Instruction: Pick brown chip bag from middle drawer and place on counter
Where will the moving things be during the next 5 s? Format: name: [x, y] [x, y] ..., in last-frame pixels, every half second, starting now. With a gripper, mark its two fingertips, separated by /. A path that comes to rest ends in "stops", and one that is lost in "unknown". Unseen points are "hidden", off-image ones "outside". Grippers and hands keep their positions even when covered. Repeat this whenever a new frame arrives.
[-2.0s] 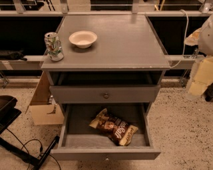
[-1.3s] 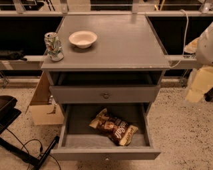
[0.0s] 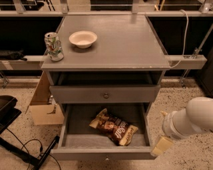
brown chip bag: [114, 127] [114, 127] [114, 127] [114, 127] [114, 127] [114, 127] [114, 127] [113, 127] [109, 127] [106, 127] [108, 126]
robot gripper with yellow fingers: [153, 155]/[161, 112] [149, 150]/[157, 111] [137, 144]/[144, 109] [127, 138]/[134, 107] [120, 136]/[127, 108] [115, 136]/[121, 111] [112, 137]/[117, 115] [112, 133]/[115, 120] [110, 132]/[112, 122] [109, 131]/[109, 121] [112, 129]/[111, 117]

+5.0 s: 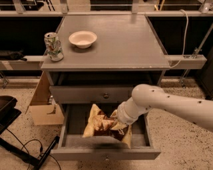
brown chip bag: [108, 126] [113, 111] [117, 94] [123, 71] [126, 63] [129, 54] [136, 33] [137, 23] [134, 18] [131, 21] [132, 25]
robot gripper with yellow fingers: [112, 129]/[111, 117] [117, 114]/[116, 102] [121, 97]/[120, 82] [126, 74]/[127, 57] [127, 66]/[130, 49] [129, 57]/[132, 39] [135, 36]/[138, 18] [136, 26]/[138, 10] [133, 22]/[135, 7] [131, 24]/[133, 11] [132, 28]/[134, 15]

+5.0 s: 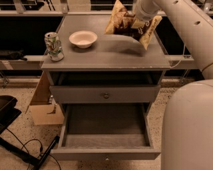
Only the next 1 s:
brown chip bag: [132, 25] [131, 26] [130, 32]
robot gripper with yellow fingers: [132, 28]/[134, 15] [131, 29]/[133, 12] [132, 36]/[133, 6]

